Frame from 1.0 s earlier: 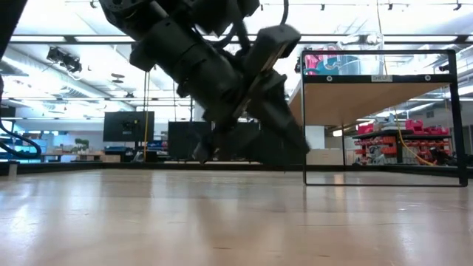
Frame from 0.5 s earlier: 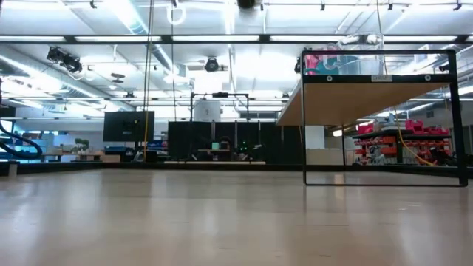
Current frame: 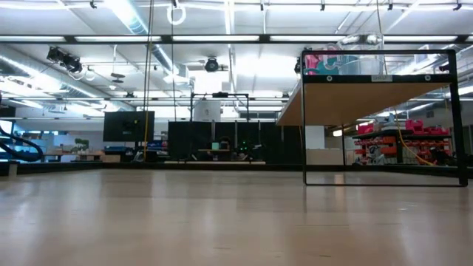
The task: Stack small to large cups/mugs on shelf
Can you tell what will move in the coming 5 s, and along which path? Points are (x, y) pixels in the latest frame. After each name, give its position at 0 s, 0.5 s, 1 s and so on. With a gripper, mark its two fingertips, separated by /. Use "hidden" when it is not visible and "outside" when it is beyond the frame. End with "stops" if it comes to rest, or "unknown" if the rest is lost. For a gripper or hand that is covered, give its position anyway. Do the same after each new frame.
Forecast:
robot's left gripper: outside outside outside outside outside outside outside (72, 32)/(43, 9) (75, 35)/(48, 12) stops
robot's right gripper: outside outside outside outside outside outside outside outside/(426, 2) outside outside outside

